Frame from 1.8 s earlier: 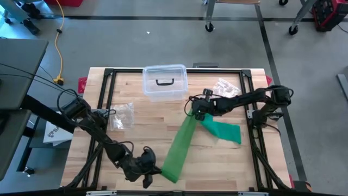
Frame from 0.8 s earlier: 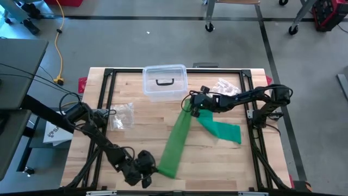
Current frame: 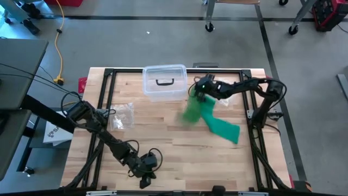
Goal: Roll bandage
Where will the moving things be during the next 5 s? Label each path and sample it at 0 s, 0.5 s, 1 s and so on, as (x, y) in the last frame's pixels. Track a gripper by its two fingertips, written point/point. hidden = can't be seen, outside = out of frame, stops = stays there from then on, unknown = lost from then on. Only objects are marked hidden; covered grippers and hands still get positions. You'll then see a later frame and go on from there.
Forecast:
green elastic band: (191, 109) (193, 105) (193, 103) (193, 102) (192, 102) (195, 100) (192, 109) (194, 117) (195, 126) (197, 134) (196, 133)
robot's left gripper: (156, 178)/(156, 178) (162, 173)/(162, 173) (170, 169)/(170, 169) (177, 135)/(177, 135) (178, 133)/(178, 133) (176, 143)/(176, 143) (175, 142)/(175, 142) (171, 129)/(173, 134) (187, 128)/(188, 136) (178, 131)/(178, 136) (182, 124)/(184, 132)
robot's right gripper: (199, 85)/(199, 85) (196, 89)/(196, 89) (202, 87)/(203, 83) (195, 108)/(196, 103) (195, 104)/(198, 99) (196, 104)/(196, 103) (195, 107)/(195, 106) (199, 130)/(199, 128) stops

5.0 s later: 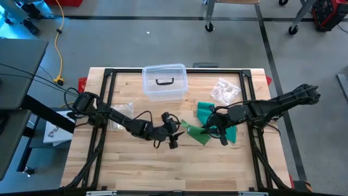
green elastic band: (196, 133) (197, 133) (197, 134) (197, 134) (184, 126) (179, 126) (178, 128) (177, 129) stops
robot's left gripper: (182, 124)/(184, 132) (185, 125)/(187, 133) (183, 127)/(186, 135) (191, 127)/(192, 131) (170, 112)/(170, 112) (158, 107)/(158, 107) (153, 103)/(153, 103) (163, 109)/(163, 109) (158, 107)/(159, 109) (150, 104)/(151, 110) (154, 113)/(158, 117)
robot's right gripper: (200, 132)/(200, 130) (200, 132)/(200, 130) (200, 132)/(200, 130) (200, 133)/(200, 131) (205, 142)/(204, 140) (199, 145)/(198, 143) (200, 149)/(198, 148) (200, 153)/(195, 147) (200, 155)/(195, 148) stops

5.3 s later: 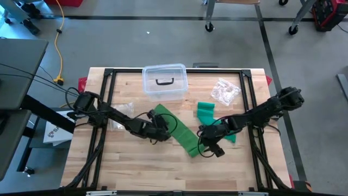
green elastic band: (177, 131) (177, 131) (178, 132) (178, 132) (178, 132) (178, 132) (177, 131) (177, 132) (178, 134) (178, 138) (179, 140)
robot's left gripper: (167, 118)/(169, 122) (174, 134)/(175, 138) (164, 122)/(164, 125) (173, 148)/(173, 151) (181, 159)/(181, 162) (185, 160)/(186, 163) (182, 157)/(183, 160) (178, 159)/(179, 162) (185, 158)/(185, 162) (185, 166)/(186, 169) (184, 160)/(185, 163)
robot's right gripper: (203, 151)/(200, 145) (205, 148)/(202, 142) (203, 155)/(200, 151) (206, 155)/(204, 150) (205, 158)/(204, 149) (200, 165)/(199, 156) (200, 162)/(200, 153) (200, 164)/(200, 155) (198, 165)/(198, 156) (199, 171)/(198, 163) (197, 173)/(196, 167)

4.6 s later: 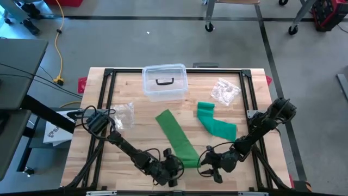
green elastic band: (178, 138) (179, 141) (179, 142) (179, 143) (179, 142) (179, 142) (179, 141) (180, 143) (182, 146) (184, 151) (184, 155)
robot's left gripper: (184, 162)/(185, 166) (184, 162)/(184, 165) (183, 172)/(183, 173) (184, 169)/(184, 169) (183, 171)/(183, 171) (182, 167)/(182, 172) (182, 161)/(182, 166) (182, 169)/(182, 169) (179, 172)/(180, 172) (177, 173)/(177, 173) (176, 178)/(176, 178)
robot's right gripper: (199, 172)/(198, 165) (198, 173)/(196, 167) (196, 169)/(195, 163) (199, 169)/(199, 164) (199, 167)/(198, 162) (197, 165)/(197, 161) (196, 165)/(195, 161) (197, 168)/(196, 163) (203, 166)/(201, 160) (206, 170)/(204, 164) (190, 170)/(189, 164)

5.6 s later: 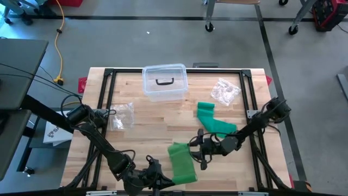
green elastic band: (182, 163) (185, 161) (186, 161) (186, 165) (187, 161) (190, 154) (194, 154) (197, 160) (200, 166) stops
robot's left gripper: (175, 184)/(175, 184) (175, 181)/(175, 181) (179, 183)/(179, 184) (176, 192)/(176, 192) (177, 190)/(177, 190) (182, 182)/(182, 182) (184, 173)/(184, 173) (185, 160)/(185, 160) (182, 150)/(182, 150) (176, 142)/(176, 142) (173, 148)/(173, 148)
robot's right gripper: (183, 152)/(183, 146) (189, 148)/(188, 142) (193, 159)/(191, 153) (189, 145)/(189, 139) (186, 137)/(187, 134) (187, 119)/(187, 119) (199, 139)/(199, 139) (207, 168)/(207, 168) outside outside (206, 166)/(206, 166)

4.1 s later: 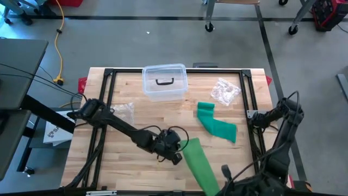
green elastic band: (200, 167) (199, 166) (199, 164) (197, 163) (191, 162) (185, 161) (182, 150) (179, 147) (176, 147) (177, 150) (179, 151)
robot's left gripper: (181, 146)/(181, 146) (175, 142)/(175, 142) (173, 148)/(173, 148) (173, 147)/(173, 147) (171, 145)/(171, 145) (169, 144)/(169, 144) (167, 138)/(168, 138) (164, 138)/(164, 138) (167, 151)/(167, 151) (166, 151)/(166, 151) (169, 151)/(169, 151)
robot's right gripper: outside (204, 195)/(204, 195) (209, 163)/(209, 163) (214, 182)/(214, 182) (209, 195)/(209, 195) (196, 183)/(196, 183) (192, 173)/(192, 173) (191, 167)/(191, 167) (191, 149)/(190, 145) (204, 151)/(204, 143) (197, 162)/(196, 153)

